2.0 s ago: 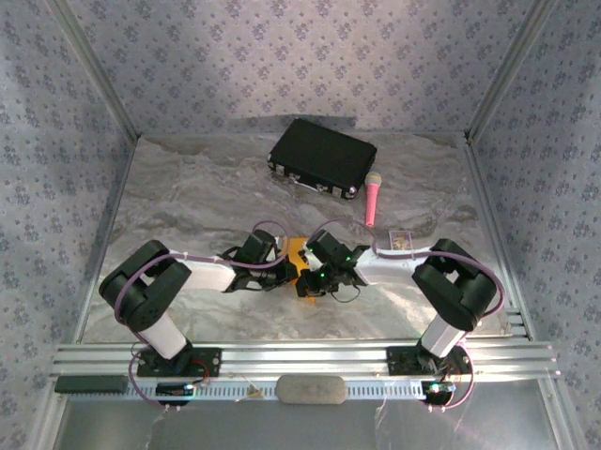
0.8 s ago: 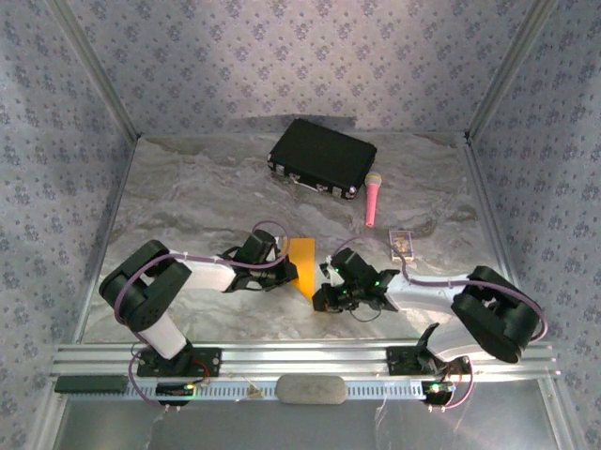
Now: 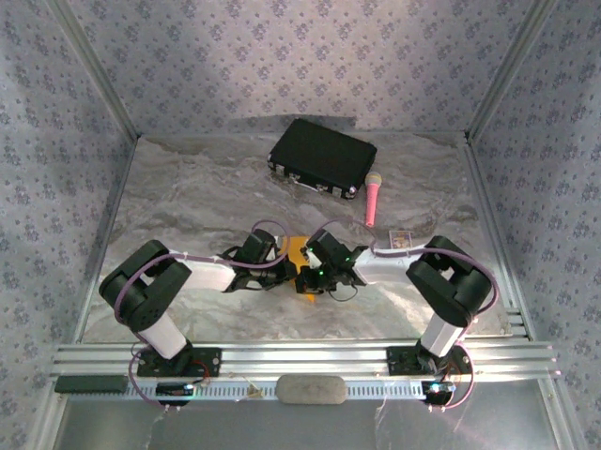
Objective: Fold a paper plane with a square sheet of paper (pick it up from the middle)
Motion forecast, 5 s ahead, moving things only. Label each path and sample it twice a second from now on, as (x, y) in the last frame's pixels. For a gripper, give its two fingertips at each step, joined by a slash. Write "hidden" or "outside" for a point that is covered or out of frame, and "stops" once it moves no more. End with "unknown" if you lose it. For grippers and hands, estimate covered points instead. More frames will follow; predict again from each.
robot's left gripper: (297, 275)/(297, 275) (297, 275)/(297, 275) (297, 274)/(297, 274) (297, 275)/(297, 275) (303, 274)/(303, 274) (299, 279)/(299, 279) (299, 278)/(299, 278) (296, 276)/(296, 276) (282, 267)/(282, 267) (273, 262)/(273, 262) (289, 270)/(289, 270)
robot's right gripper: (298, 290)/(298, 290) (309, 297)/(309, 297) (298, 284)/(298, 284) (304, 291)/(305, 291) (305, 291)/(305, 291) (306, 291)/(306, 291) (307, 285)/(307, 285) (309, 287)/(309, 287) stops

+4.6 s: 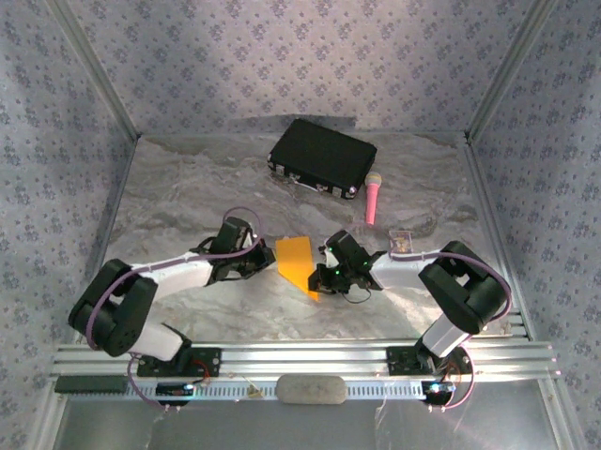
robot's left gripper: (275, 260)/(275, 260) (289, 271)/(289, 271) (290, 270)/(290, 270) (291, 271)/(291, 271) (292, 271)/(292, 271) (296, 278)/(296, 278) (287, 269)/(290, 267) (270, 268)/(275, 265) (269, 269)/(275, 266) (274, 275)/(280, 272) (278, 269)/(291, 262)
robot's right gripper: (310, 288)/(310, 288) (311, 289)/(311, 289) (291, 278)/(291, 278) (299, 286)/(299, 286) (318, 297)/(318, 297) (327, 278)/(342, 280) (329, 271)/(346, 273) (326, 271)/(339, 272) (319, 275)/(327, 275) (319, 275)/(321, 275) (322, 272)/(323, 272)

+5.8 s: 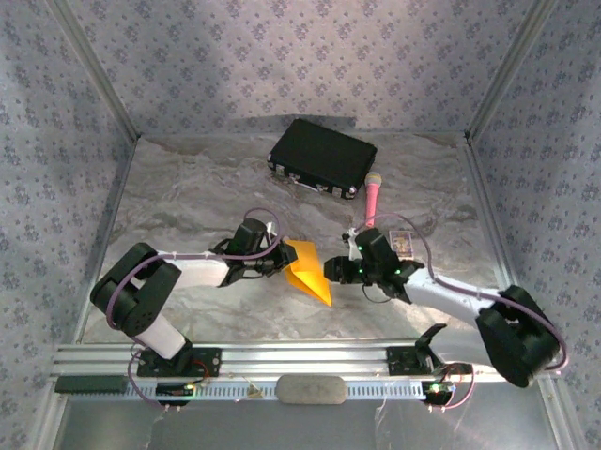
robot's right gripper: (324, 269)/(333, 269) (324, 283)/(340, 274) (315, 292)/(325, 281) (311, 290)/(320, 280) (313, 287)/(318, 281) stops

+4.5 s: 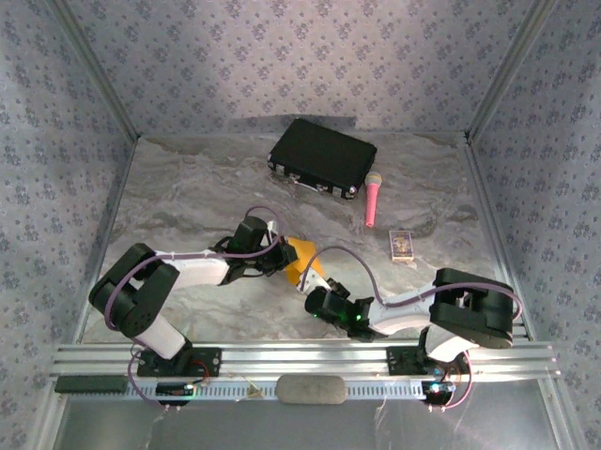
robot's left gripper: (298, 257)/(298, 257) (297, 258)/(300, 255) (283, 253)/(295, 244) (283, 254)/(293, 247) (287, 255)/(292, 251) (291, 257)/(294, 255) (295, 261)/(296, 260) (296, 263)/(297, 263) (296, 269)/(296, 269) stops

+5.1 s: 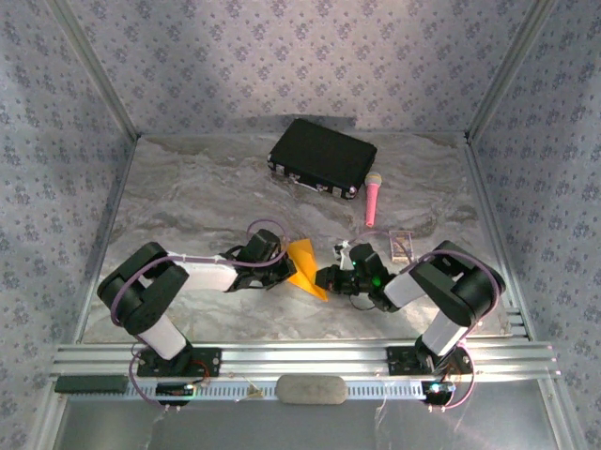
robot's left gripper: (294, 271)/(294, 271) (292, 270)/(292, 270) (297, 261)/(297, 261) (304, 258)/(304, 258) (307, 259)/(307, 259) (307, 259)/(307, 259) (303, 259)/(303, 259) (303, 255)/(303, 255) stops

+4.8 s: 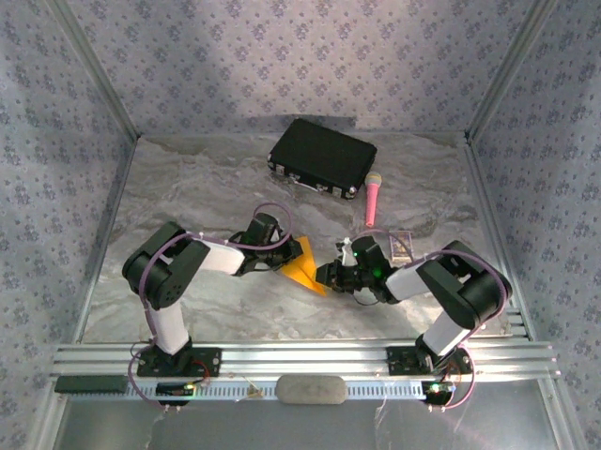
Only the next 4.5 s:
robot's right gripper: (313, 278)/(316, 280) (315, 281)/(316, 282) (318, 287)/(319, 287) (321, 289)/(323, 290) (322, 290)/(323, 290) (321, 289)/(326, 290) (314, 274)/(320, 276) (311, 275)/(315, 276) stops

